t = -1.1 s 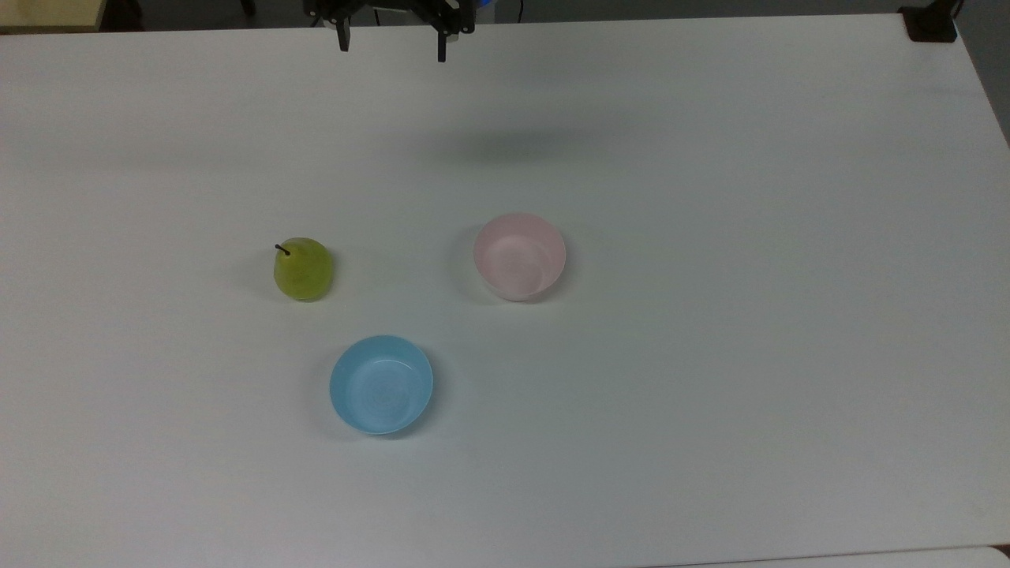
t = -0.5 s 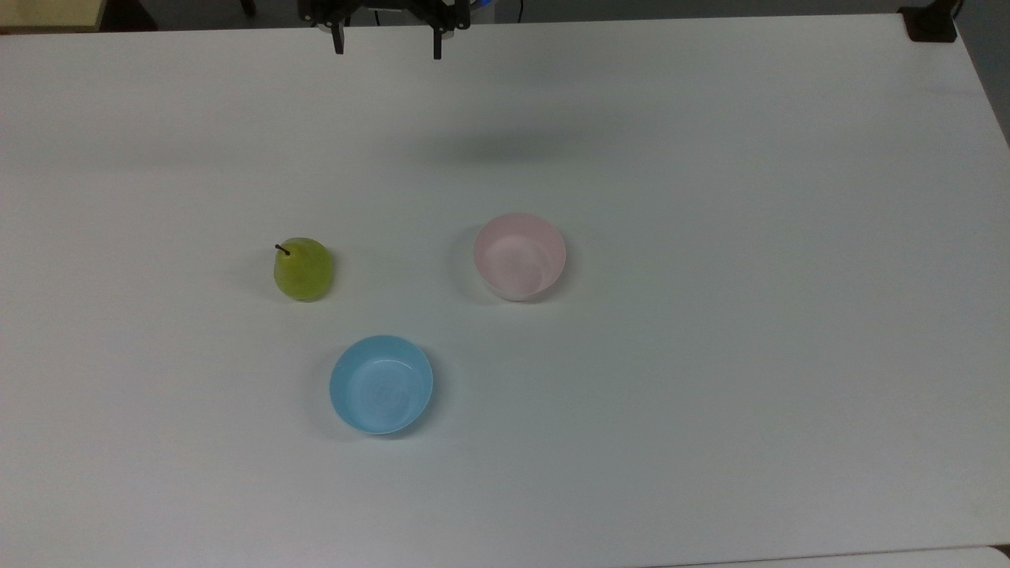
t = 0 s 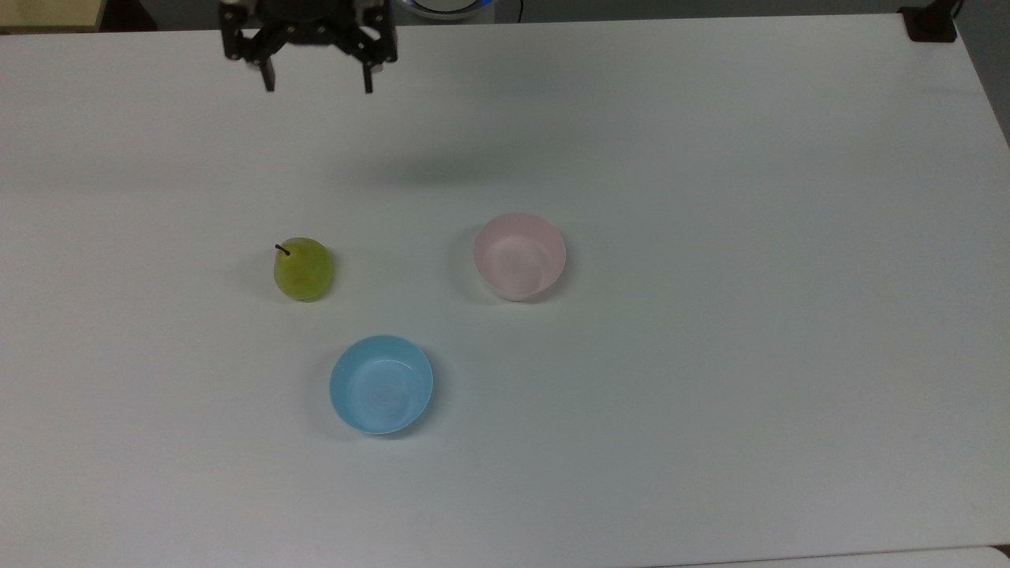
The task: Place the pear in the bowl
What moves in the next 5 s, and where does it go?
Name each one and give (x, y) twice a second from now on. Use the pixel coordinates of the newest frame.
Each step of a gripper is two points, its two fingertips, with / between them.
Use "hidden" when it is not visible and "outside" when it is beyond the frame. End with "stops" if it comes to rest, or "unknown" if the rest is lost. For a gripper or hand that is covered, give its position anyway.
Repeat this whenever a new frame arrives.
green pear: (305, 270) (305, 270) (305, 270) (301, 270) (297, 274) (279, 233) (367, 213) (479, 209) (509, 232) (508, 258) (503, 259)
gripper: (275, 86)/(365, 89) (230, 180)/(314, 184) (249, 239)/(323, 240) (265, 267)/(333, 266) (271, 269)/(325, 268) (250, 232)/(310, 233) (336, 206)/(398, 209) (461, 194)/(519, 196) (487, 233)/(540, 234) (488, 252)/(542, 252) (478, 221)/(550, 223)

